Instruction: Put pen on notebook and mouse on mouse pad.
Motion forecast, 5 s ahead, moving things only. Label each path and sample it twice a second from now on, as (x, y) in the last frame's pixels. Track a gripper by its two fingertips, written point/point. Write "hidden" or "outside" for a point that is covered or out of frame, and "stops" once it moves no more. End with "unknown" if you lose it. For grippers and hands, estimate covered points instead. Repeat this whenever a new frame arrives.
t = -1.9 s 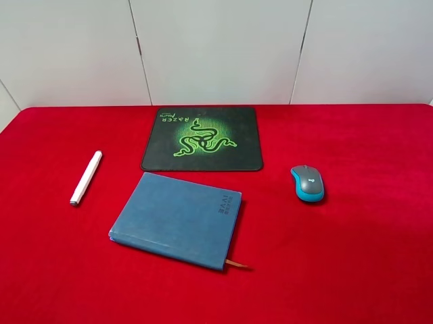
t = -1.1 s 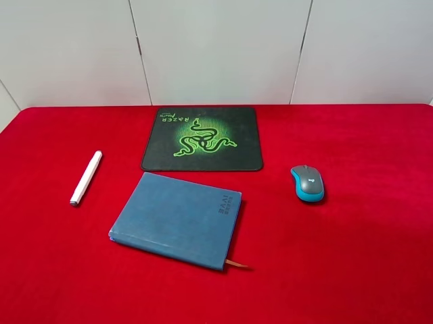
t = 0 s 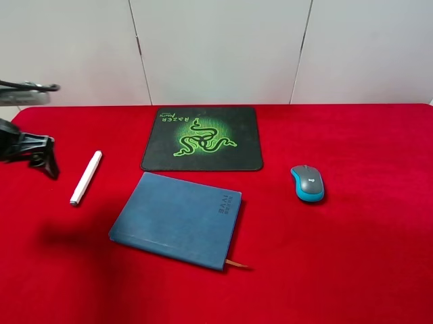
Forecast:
white marker pen: (87, 178) (87, 178) (87, 178) (86, 176) (84, 174) (82, 172) (71, 155) (120, 165) (163, 196) (173, 207) (174, 212)
left gripper: (0, 177)/(55, 178) (24, 178)/(76, 179) (48, 179)/(96, 179) (61, 179)/(100, 179) (68, 178)/(94, 179) (74, 178)/(87, 179) (67, 158)/(78, 160) (116, 167)/(127, 170) (160, 198)/(170, 202) (169, 209)/(179, 214) (169, 215)/(179, 220)

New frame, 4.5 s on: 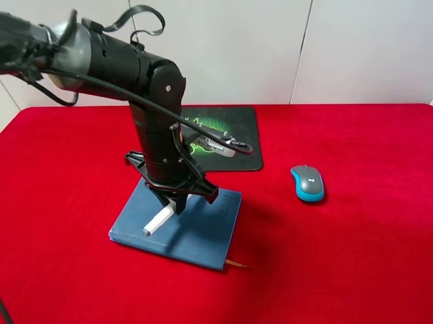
white marker pen: (173, 207) (174, 212) (174, 216) stops
left gripper: (169, 209)/(179, 215) (169, 216)/(179, 221) (150, 206)/(199, 229) (88, 143)/(151, 170) outside outside outside outside outside outside outside

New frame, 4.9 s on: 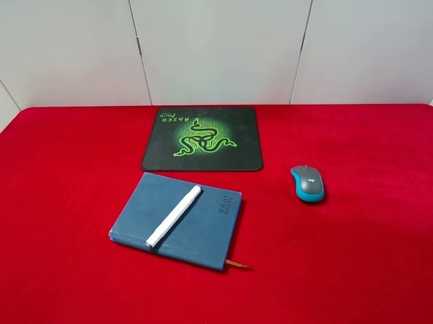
grey and blue computer mouse: (308, 184) (308, 184) (308, 184) (308, 184) (308, 184) (308, 184) (307, 184) (300, 173) (288, 153) (275, 137) (255, 136)
right gripper: outside outside (359, 153)/(419, 140) (316, 163)/(370, 153) (286, 173)/(335, 166) (283, 184)/(329, 177) (288, 192)/(324, 186) (285, 181)/(314, 176) (274, 161)/(304, 155) (261, 144)/(291, 137) (240, 141)/(269, 135)

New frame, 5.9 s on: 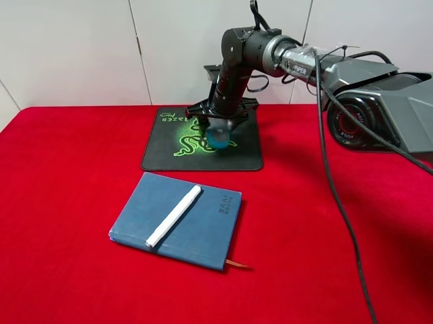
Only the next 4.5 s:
right gripper: (204, 135)/(230, 130) (197, 131)/(236, 124) (202, 106)/(246, 101) (209, 82)/(258, 78) outside outside outside outside outside outside

